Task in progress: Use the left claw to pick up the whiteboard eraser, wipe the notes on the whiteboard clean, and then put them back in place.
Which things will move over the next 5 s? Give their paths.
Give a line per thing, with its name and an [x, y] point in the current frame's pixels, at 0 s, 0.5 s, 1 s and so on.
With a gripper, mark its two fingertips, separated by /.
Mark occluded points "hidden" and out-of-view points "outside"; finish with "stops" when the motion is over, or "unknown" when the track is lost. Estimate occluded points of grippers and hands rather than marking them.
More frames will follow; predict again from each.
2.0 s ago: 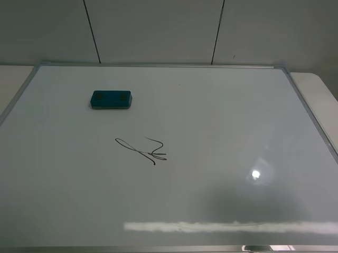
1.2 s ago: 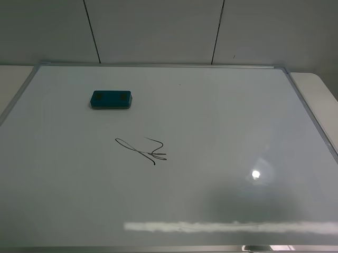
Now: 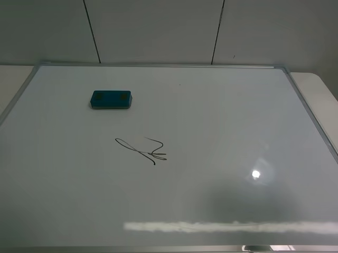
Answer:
teal whiteboard eraser: [111, 100] [111, 100] [111, 100] [111, 100] [111, 100] [111, 100] [110, 100] [109, 101] [109, 98] [108, 85] [106, 90]
black robot gripper: outside [49, 114]/[54, 73] [69, 114]/[72, 79] [88, 113]/[91, 85] [100, 114]/[101, 88] [105, 114]/[106, 89] [103, 111]/[105, 91] [101, 109]/[103, 93] [102, 104]/[102, 91] [109, 91]/[98, 81] [111, 97]/[95, 86]

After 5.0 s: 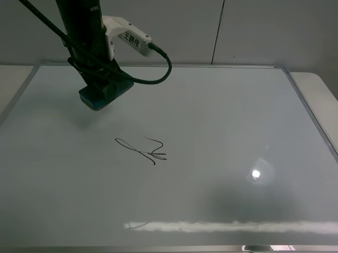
teal whiteboard eraser: [106, 90] [150, 137] [172, 169] [165, 160] [138, 134] [115, 122] [104, 123] [94, 122] [68, 117] [57, 127] [65, 129]
black robot gripper: [111, 98]/[95, 87] [158, 150]/[140, 138] [183, 192]/[160, 171] [177, 178]/[154, 160] [145, 146]/[128, 134] [119, 131]/[104, 122] [110, 132]/[94, 123] [100, 131]/[82, 123] [76, 125]/[56, 118] [67, 133]/[46, 127] [75, 133]/[50, 128]

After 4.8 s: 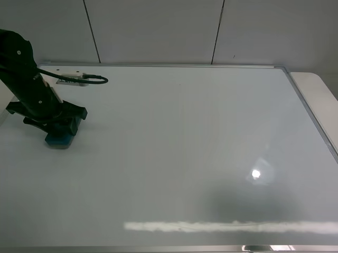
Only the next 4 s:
black robot gripper: [74, 134]/[53, 129] [77, 131]/[46, 127] [79, 127]/[40, 125] [58, 80]/[6, 77] outside outside outside outside outside

